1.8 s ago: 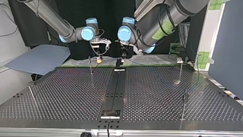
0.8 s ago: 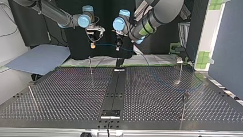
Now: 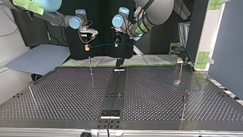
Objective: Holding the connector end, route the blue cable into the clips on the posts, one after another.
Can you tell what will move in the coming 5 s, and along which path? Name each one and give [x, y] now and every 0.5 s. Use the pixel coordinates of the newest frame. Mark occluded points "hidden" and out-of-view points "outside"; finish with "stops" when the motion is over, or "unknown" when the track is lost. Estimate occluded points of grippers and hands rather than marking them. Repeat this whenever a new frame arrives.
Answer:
blue cable: [154, 73] [151, 72] [148, 72] [146, 72] [145, 72] [144, 72] stops
robot's left gripper: [115, 45] [110, 49] [108, 47] [104, 50] [102, 53] [101, 52] [98, 52] [96, 55] [97, 55] [95, 55] [94, 56]
robot's right gripper: [88, 47] [83, 49] [81, 49] [80, 50] [79, 51] [74, 53] [76, 55] [72, 56] [71, 58] [71, 60] [73, 60]

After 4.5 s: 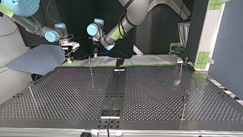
blue cable: [142, 72] [142, 72] [142, 72] [142, 73] [142, 74] [142, 75] [141, 77] stops
robot's left gripper: [95, 55] [94, 56] [94, 57] [94, 58] [93, 61] [95, 63] [96, 65] [97, 66] [100, 69] [99, 70] [97, 69]

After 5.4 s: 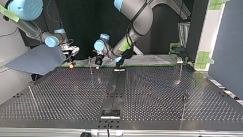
robot's left gripper: [97, 66] [98, 65] [97, 59] [96, 59] [93, 55] [91, 54] [92, 55] [92, 55] [88, 54] [93, 60] [98, 61]

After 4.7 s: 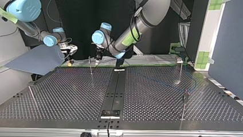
blue cable: [142, 75] [142, 75] [142, 75] [142, 75] [142, 75] [142, 75] [142, 75] [141, 75] [138, 74] stops
robot's left gripper: [97, 61] [100, 62] [102, 64] [106, 64] [112, 62] [116, 60] [122, 56] [126, 50] [130, 42] [132, 38] [132, 38]
robot's right gripper: [71, 63] [72, 63] [72, 62] [72, 62] [73, 62] [73, 62] [72, 62] [68, 66] [61, 69] [58, 70] [58, 70]

